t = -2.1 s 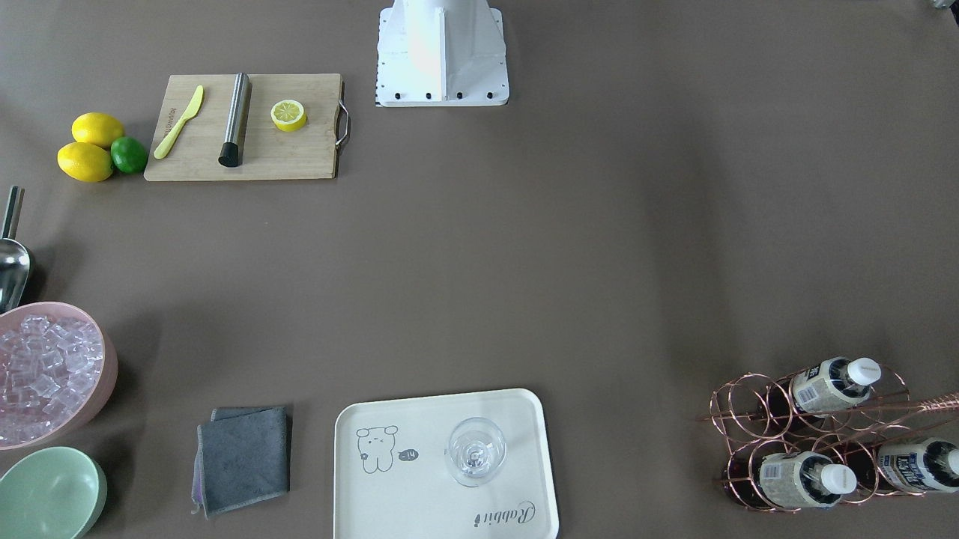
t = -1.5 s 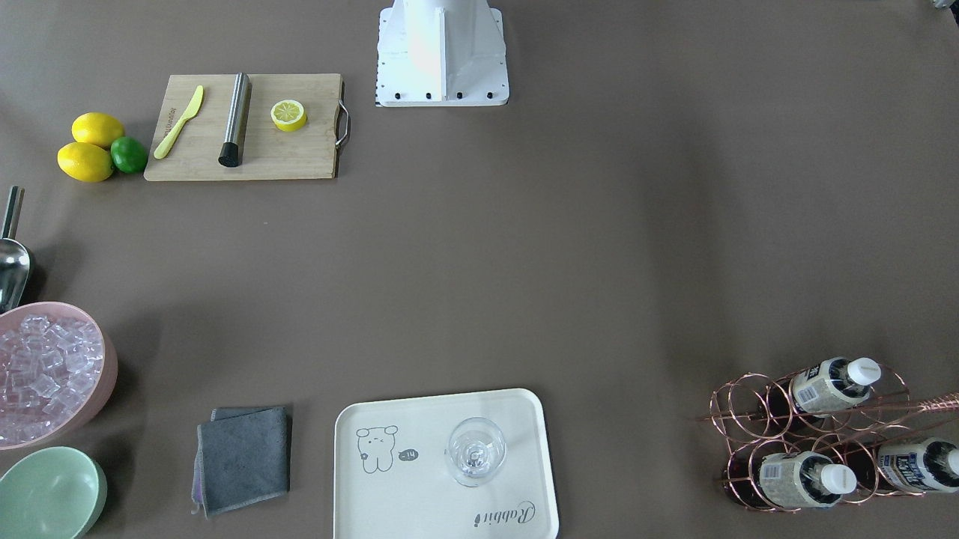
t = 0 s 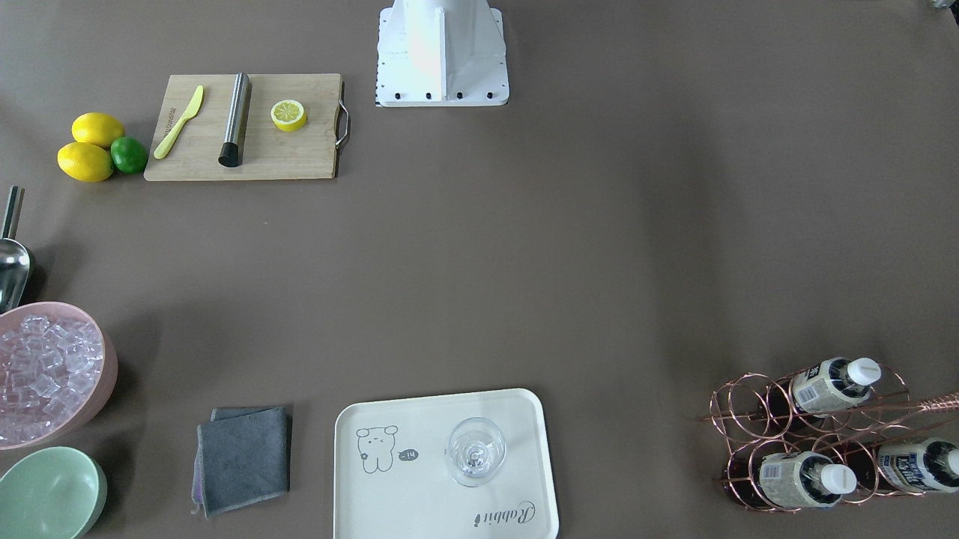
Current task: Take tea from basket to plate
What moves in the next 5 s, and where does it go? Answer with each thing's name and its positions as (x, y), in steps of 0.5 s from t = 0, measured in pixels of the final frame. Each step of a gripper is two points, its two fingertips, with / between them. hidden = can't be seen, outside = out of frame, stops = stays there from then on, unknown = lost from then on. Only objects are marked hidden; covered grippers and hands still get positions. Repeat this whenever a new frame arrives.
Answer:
robot's left gripper: outside outside outside outside outside outside outside outside outside outside/(936, 339) outside/(938, 349)

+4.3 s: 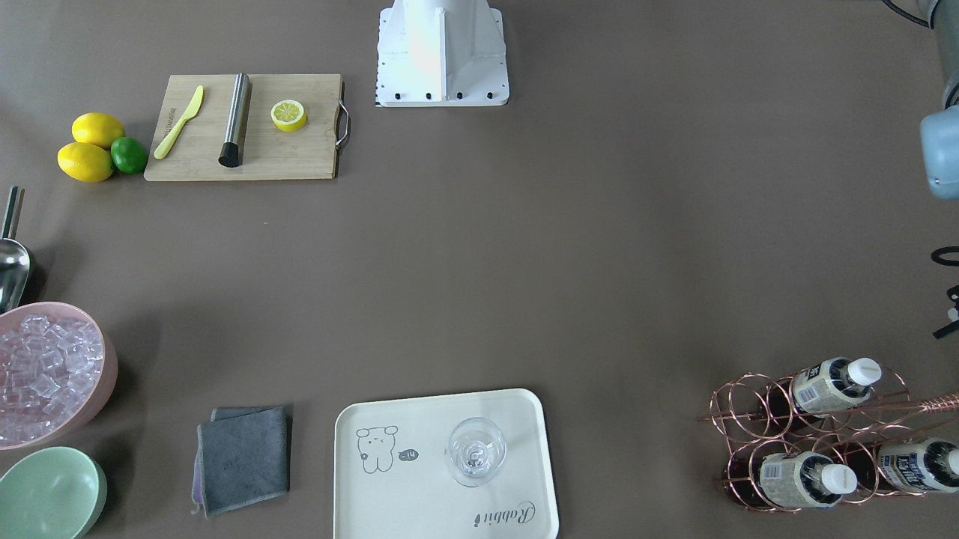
copper wire basket: (824, 439) (824, 439) (824, 439) (824, 439) (830, 410) (837, 373) (832, 330) (820, 284) (730, 253) (614, 228) (534, 212)
tea bottle with white cap: (791, 479) (791, 479) (791, 479) (791, 479) (801, 451) (814, 415) (807, 368) (789, 315) (689, 280) (561, 251) (480, 232)
tea bottle with white cap: (821, 389) (821, 389) (821, 389) (821, 389) (830, 364) (842, 332) (839, 290) (827, 242) (736, 216) (619, 196) (539, 182)
tea bottle with white cap: (905, 467) (905, 467) (905, 467) (905, 467) (915, 436) (927, 396) (923, 353) (910, 308) (811, 280) (683, 259) (598, 241)
robot's left gripper: outside/(947, 339) outside/(936, 342) outside/(939, 360) outside/(935, 375) outside/(954, 392) outside outside outside (859, 166)/(848, 151) (690, 137)/(685, 122) (554, 119)/(551, 104)

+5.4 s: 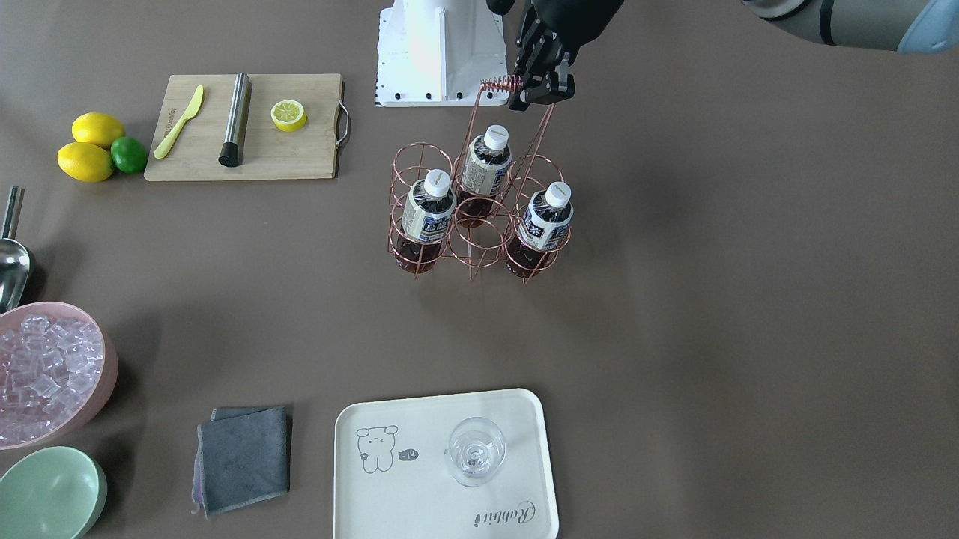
copper wire basket: (479, 201) (479, 171) (467, 172) (454, 175) stops
tea bottle with white cap: (426, 220) (424, 198) (413, 199) (401, 202) stops
tea bottle with white cap: (484, 172) (481, 144) (467, 144) (453, 146) stops
tea bottle with white cap: (541, 229) (537, 197) (525, 196) (512, 197) stops
robot's left gripper: (514, 115)/(511, 100) (485, 121)/(482, 106) (467, 125)/(465, 111) (460, 128)/(458, 114) (458, 130)/(455, 115) (460, 130)/(458, 115) stops
robot's right gripper: outside outside outside outside outside outside outside outside (132, 252)/(76, 232) (238, 262)/(187, 231) (344, 244)/(293, 210)

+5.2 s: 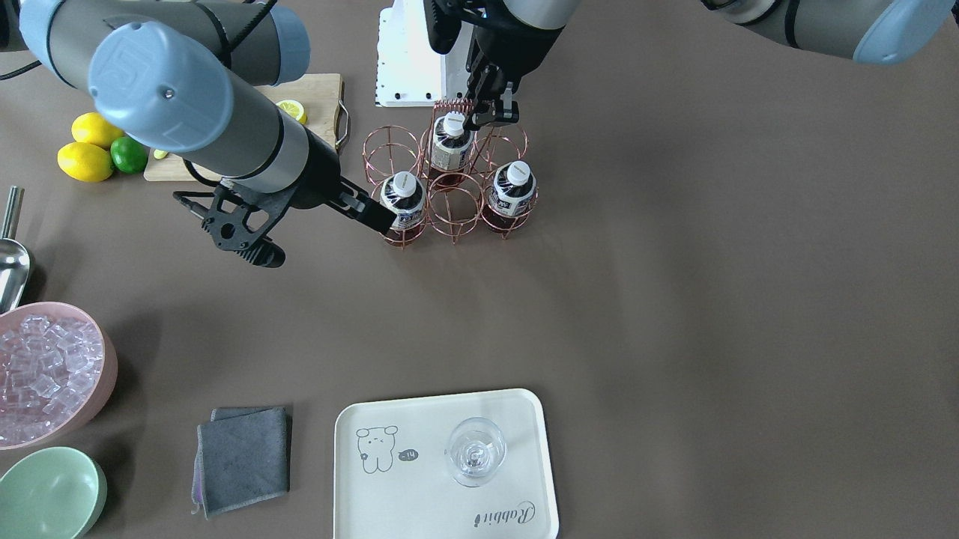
copper wire basket: (451, 178) (451, 178) (451, 178) (450, 178) (450, 178) (452, 179) (455, 179) (458, 179) (487, 154) (570, 200) (683, 223)
tea bottle with white cap: (402, 205) (401, 205) (400, 205) (398, 205) (394, 205) (360, 264) (325, 324) (291, 385) (329, 446) (356, 470) (373, 466)
tea bottle with white cap: (450, 147) (450, 147) (450, 147) (448, 148) (445, 151) (451, 153) (457, 155) (464, 157) (493, 129) (575, 174) (688, 194)
tea bottle with white cap: (511, 195) (511, 195) (511, 195) (510, 195) (509, 195) (512, 199) (515, 204) (519, 208) (550, 185) (644, 226) (762, 249)
robot's left gripper: (468, 135)/(465, 120) (468, 134)/(465, 120) (467, 134)/(464, 120) (466, 132)/(464, 117) (465, 128)/(463, 113) (467, 129)/(465, 114) (469, 122)/(466, 108) (490, 94)/(488, 80) (531, 89)/(528, 75) (637, 101)/(630, 86) (800, 129)/(790, 115)
robot's right gripper: (385, 224)/(333, 191) (423, 199)/(374, 171) (428, 193)/(387, 170) (420, 187)/(400, 176) (408, 180)/(388, 169) (373, 138)/(351, 124) (339, 166)/(315, 150) (283, 356)/(254, 341) (324, 426)/(295, 416) (359, 440)/(330, 437) (383, 433)/(354, 434)

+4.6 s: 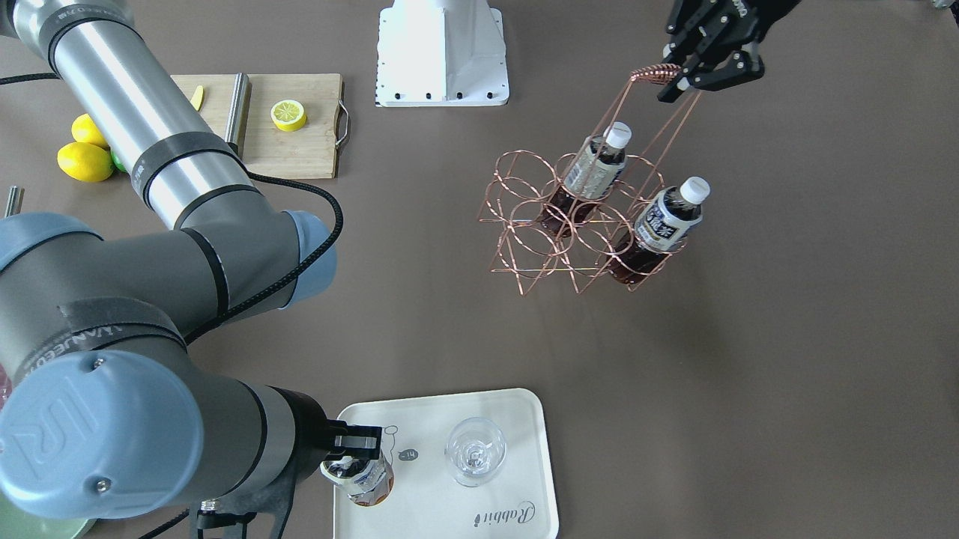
copper wire basket: (581, 207) (698, 226) (778, 256) (839, 292) (874, 343) (884, 406) (877, 430) (862, 430) (851, 428) (846, 423) (840, 419)
tea bottle with white cap: (360, 473) (375, 465) (381, 458) (382, 451) stops
tea bottle with white cap: (586, 180) (703, 196) (787, 224) (853, 258) (892, 307) (904, 372) (897, 397) (878, 399) (865, 397) (857, 391) (848, 386)
tea bottle with white cap: (656, 232) (777, 251) (857, 284) (915, 323) (946, 378) (951, 445) (945, 471) (932, 474) (924, 471) (920, 465) (916, 458)
robot's left gripper: (655, 104)/(649, 89) (823, 133)/(812, 118) outside outside outside outside outside outside outside outside outside
robot's right gripper: (362, 441)/(333, 439) (383, 433)/(355, 434) (388, 427)/(360, 428) (411, 415)/(352, 419) (365, 365)/(290, 372) (206, 301)/(139, 306) (33, 219)/outside outside outside outside outside

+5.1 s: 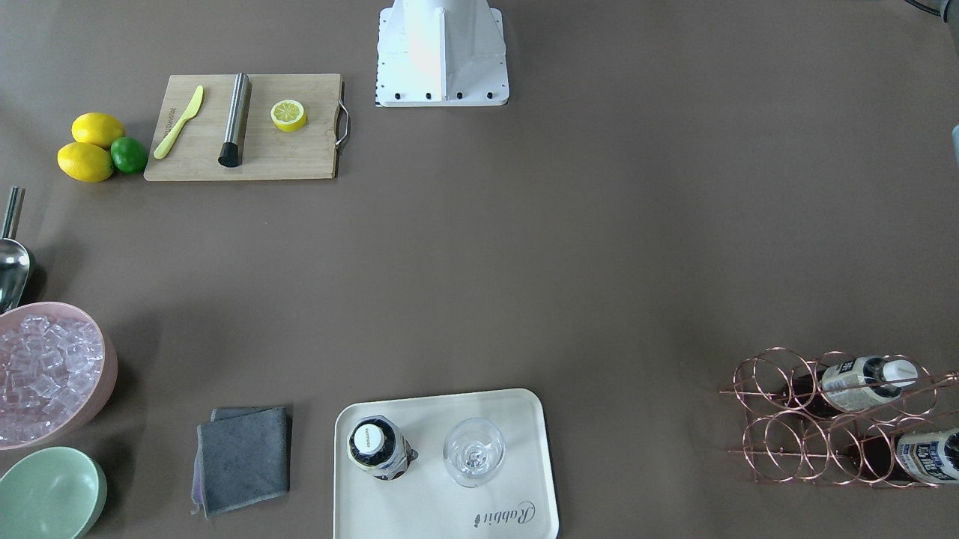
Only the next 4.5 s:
robot's left gripper: outside outside outside outside/(954, 220) outside/(923, 227) outside outside stops

